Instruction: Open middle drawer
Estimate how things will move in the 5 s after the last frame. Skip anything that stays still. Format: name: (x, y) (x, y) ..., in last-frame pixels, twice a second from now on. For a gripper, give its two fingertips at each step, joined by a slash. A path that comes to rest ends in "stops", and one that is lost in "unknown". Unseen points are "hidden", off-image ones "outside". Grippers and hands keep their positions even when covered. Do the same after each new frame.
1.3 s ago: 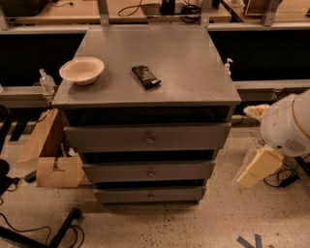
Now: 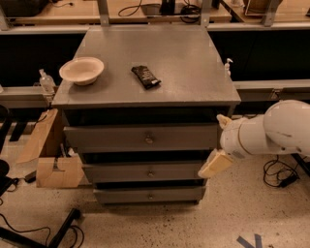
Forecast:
robot gripper: (217, 117)/(200, 175) (211, 129)/(197, 186) (204, 141)/(195, 197) (198, 150)/(193, 204) (194, 150)/(191, 204) (189, 153)/(187, 204) (185, 157)/(184, 207) (182, 160)/(182, 207) (179, 158)/(180, 202) (176, 157)/(179, 197) (177, 161)/(179, 188)

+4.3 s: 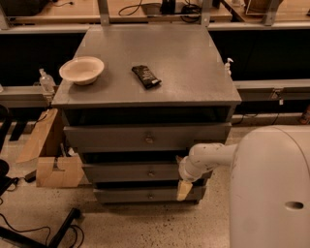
gray drawer with knob: (149, 168) (149, 168) (149, 170) (149, 174) (149, 175) (149, 176) (149, 178) (149, 178) (149, 180) (149, 182) (150, 183)
robot gripper: (177, 157)/(179, 200) (176, 159)/(178, 192) (178, 164)/(179, 181) (180, 172)/(180, 183) (180, 174)/(180, 184) (180, 176)/(180, 186) (181, 179)/(181, 189) (181, 181)/(181, 191) (180, 185)/(181, 196) (181, 187)/(182, 199) (182, 190)/(182, 202)

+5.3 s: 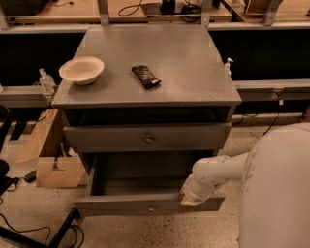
gray drawer with knob: (150, 185) (150, 187) (149, 188) (149, 190) stops
robot gripper: (182, 192)/(183, 203) (182, 196)/(183, 208) (183, 198)/(184, 212) (184, 201)/(184, 215) (184, 202)/(184, 216) (184, 202)/(184, 217) (184, 201)/(186, 222) (184, 198)/(189, 229) (184, 195)/(191, 236) (185, 202)/(190, 237) (186, 205)/(189, 235)

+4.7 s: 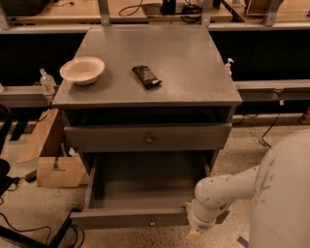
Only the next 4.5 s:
robot gripper: (186, 204)/(189, 238) (186, 205)/(189, 233) (186, 206)/(188, 232) (186, 206)/(188, 232) (186, 206)/(188, 232) (186, 206)/(188, 232) (186, 206)/(188, 232) (186, 206)/(189, 235) (186, 205)/(194, 242) (187, 204)/(198, 246)

